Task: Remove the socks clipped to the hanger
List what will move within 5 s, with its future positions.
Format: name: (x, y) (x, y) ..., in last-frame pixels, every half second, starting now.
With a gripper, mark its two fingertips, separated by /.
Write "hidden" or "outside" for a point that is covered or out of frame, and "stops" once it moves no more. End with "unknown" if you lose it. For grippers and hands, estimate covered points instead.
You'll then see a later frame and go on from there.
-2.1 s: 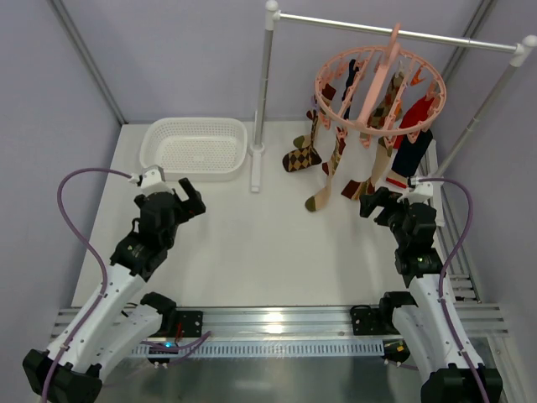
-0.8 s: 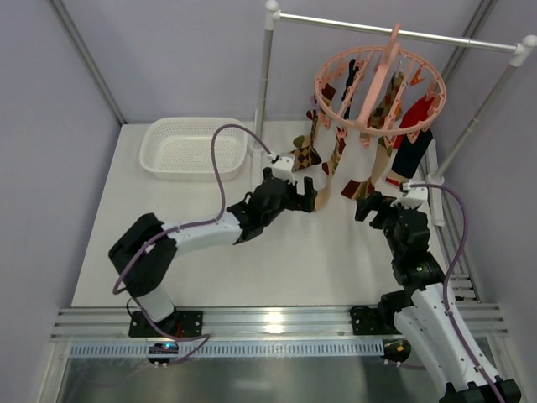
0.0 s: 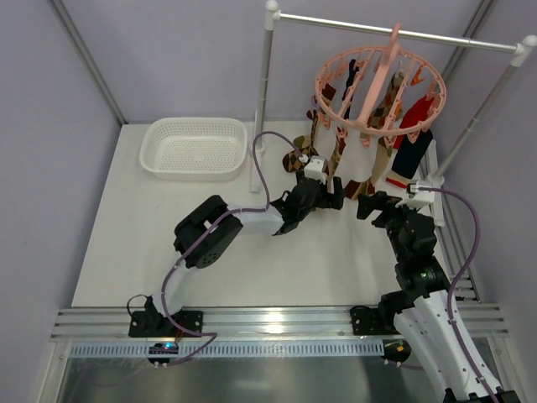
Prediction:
tan striped sock: (329, 174) (331, 173) (326, 180) (325, 184) (324, 187) (325, 187) (326, 186) (325, 191) (319, 208) (300, 226) (255, 191)
navy sock: (350, 87) (350, 87) (349, 88) (347, 90) (346, 90) (343, 93) (346, 91) (347, 90) (345, 89) (340, 91) (347, 99)
robot's left gripper: (320, 187)/(345, 192) (325, 197)/(325, 197) (321, 208)/(321, 208) (315, 220)/(315, 220) (315, 226)/(315, 226) (316, 227)/(316, 227) (316, 228)/(316, 228) (315, 229)/(315, 229) (314, 233)/(314, 233) (304, 226)/(304, 226) (248, 178)/(248, 178)
robot's right gripper: (360, 194)/(388, 199) (360, 194)/(388, 198) (353, 191)/(380, 193) (349, 168)/(379, 167) (333, 157)/(363, 156) (328, 148)/(357, 147) (328, 137)/(358, 137) (334, 134)/(351, 134) (345, 130)/(348, 130) (334, 133)/(359, 135) (342, 166)/(369, 168)

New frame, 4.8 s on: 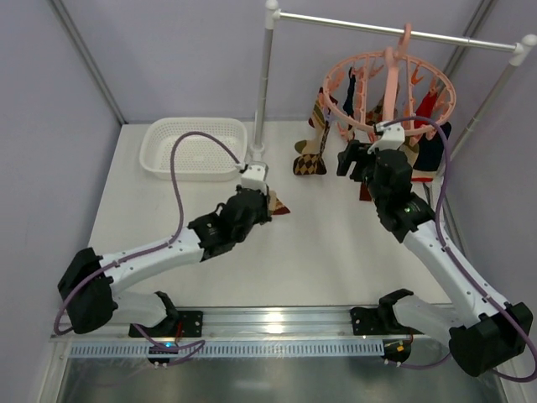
tan striped sock: (272, 205) (219, 164) (205, 154) (195, 152) (189, 159) stops
robot's left gripper: (268, 196)/(269, 196) (217, 151)/(217, 151) (201, 132)/(201, 132) (191, 132)/(191, 132) (181, 146)/(206, 136) (185, 148)/(210, 138) (261, 155)/(287, 155) (304, 161)/(328, 164) (314, 152)/(338, 153) (324, 154)/(324, 154) (318, 168)/(318, 168)
robot's right gripper: (340, 154)/(366, 156) (341, 185)/(371, 188) (343, 195)/(373, 197) (342, 195)/(372, 198) (342, 195)/(372, 198) (343, 195)/(373, 197) (350, 195)/(381, 198) stops

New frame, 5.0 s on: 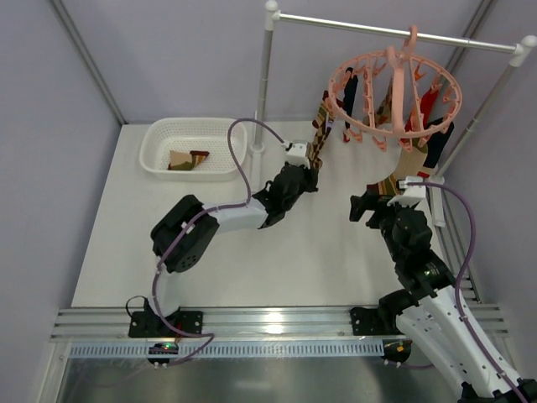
pink round clip hanger: (395, 94) (395, 96) (391, 99) (392, 102) (392, 105) (392, 106) (389, 105) (394, 102) (398, 102) stops
brown argyle sock: (315, 157) (327, 172) (329, 183) (328, 186) (329, 186) (331, 185) (328, 212) (324, 221) (292, 196) (249, 160) (194, 127)
tan striped sock: (319, 128) (321, 138) (321, 149) (317, 155) (318, 157) (317, 159) (317, 157) (319, 159) (321, 158) stops
navy sock: (349, 102) (335, 107) (323, 115) (328, 115) (327, 121) (325, 120) (327, 120) (326, 121) (330, 120) (335, 117) (338, 115)
robot's left gripper: (318, 170)/(318, 170) (329, 187)/(330, 187) (323, 197)/(323, 197) (319, 206)/(319, 206) (320, 210)/(320, 210) (322, 213)/(322, 213) (323, 215)/(323, 215) (320, 218)/(320, 218) (285, 197)/(285, 197) (244, 153)/(244, 153) (190, 119)/(190, 119)
robot's right gripper: (353, 197)/(384, 199) (352, 188)/(382, 189) (344, 162)/(375, 159) (330, 151)/(363, 150) (330, 151)/(364, 154) (330, 150)/(360, 153) (352, 141)/(354, 142) (337, 141)/(366, 146) (340, 168)/(373, 172) (336, 196)/(367, 199) (336, 198)/(367, 201)

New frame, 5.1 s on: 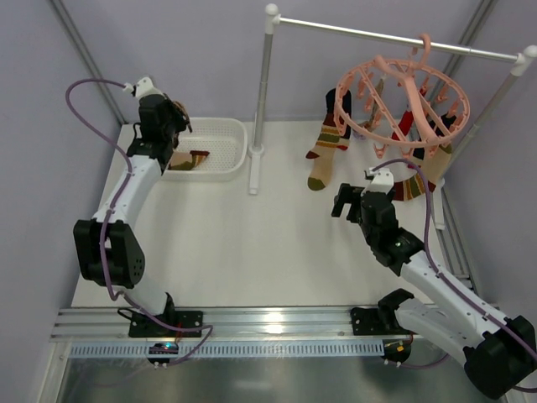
pink round clip hanger: (402, 102) (409, 104) (411, 104) (412, 105) (413, 105) (413, 105) (413, 105) (414, 105) (414, 105) (416, 107) (419, 107)
brown argyle sock: (178, 118) (189, 151) (196, 160) stops
tan striped sock: (324, 154) (328, 156) (331, 156) (332, 156) (332, 156) (332, 156) (333, 156) (335, 157) (339, 160) (339, 170) (343, 189)
navy sock: (339, 115) (342, 117) (342, 118) (342, 118) (343, 118) (344, 118) (344, 118) (344, 118) (344, 119) (341, 125) (344, 133)
robot's left gripper: (180, 113)/(180, 113) (160, 136)/(185, 121) (163, 145)/(187, 130) (208, 137)/(236, 129) (284, 131)/(302, 133) (317, 141)/(334, 149) (317, 138)/(336, 146) (328, 141)/(338, 146) (340, 158)/(340, 158) (341, 164)/(341, 164) (346, 186)/(346, 186)
robot's right gripper: (337, 197)/(367, 200) (338, 197)/(368, 200) (338, 197)/(369, 200) (342, 195)/(372, 198) (354, 195)/(385, 197) (366, 198)/(398, 202) (365, 199)/(397, 201) (364, 198)/(396, 200) (362, 198)/(394, 200) (358, 197)/(390, 199) (358, 165)/(392, 168)

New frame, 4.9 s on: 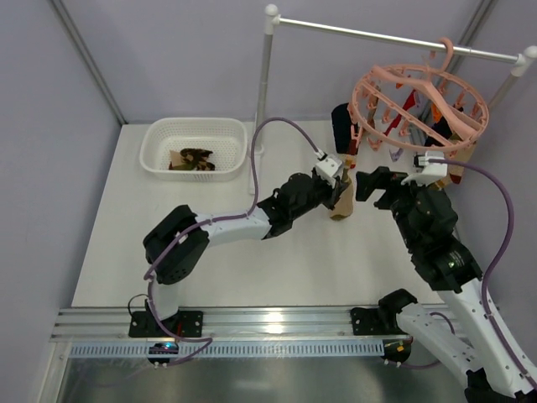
tan striped sock: (343, 189) (338, 190) (341, 197) (344, 199) (346, 209) (345, 215) (305, 199) (263, 176) (231, 145) (214, 136) (218, 149)
navy sock: (343, 132) (346, 139) (345, 143) (343, 143) (344, 144) (343, 143) (343, 136) (342, 132) stops
robot's left gripper: (347, 184)/(347, 184) (342, 183)/(342, 183) (347, 195)/(347, 195) (350, 201)/(350, 201) (352, 204)/(352, 204) (349, 205)/(349, 205) (302, 198)/(302, 198) (261, 163)/(261, 163) (221, 121)/(221, 121) (204, 114)/(204, 114) (182, 119)/(211, 111)
robot's right gripper: (358, 172)/(392, 175) (345, 147)/(380, 150) (338, 143)/(372, 146) (339, 144)/(373, 149) (361, 145)/(367, 147) (349, 146)/(378, 152) (343, 167)/(374, 172) (328, 197)/(357, 200) (323, 200)/(350, 203) stops

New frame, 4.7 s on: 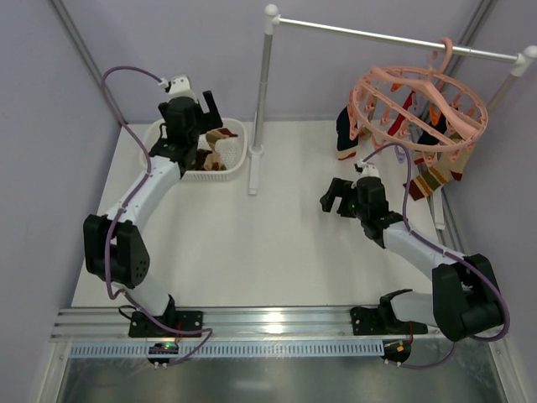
navy sock: (347, 133) (346, 133) (346, 133) (346, 133) (346, 133) (346, 136) (346, 139) (335, 149) (334, 164) (337, 172) (339, 176)
robot's left gripper: (186, 118)/(214, 111) (189, 123)/(218, 115) (248, 142)/(276, 144) (304, 138)/(328, 142) (329, 137)/(351, 142) (340, 136)/(353, 140) (348, 137)/(348, 137) (339, 148)/(339, 148) (336, 160)/(336, 160) (345, 176)/(345, 176) (341, 179)/(341, 179)
robot's right gripper: (322, 199)/(347, 203) (324, 198)/(349, 202) (341, 193)/(368, 197) (360, 191)/(390, 193) (363, 195)/(394, 198) (364, 194)/(394, 197) (364, 194)/(394, 196) (364, 193)/(395, 196) (355, 183)/(385, 186) (340, 148)/(371, 150) (342, 148)/(375, 153)

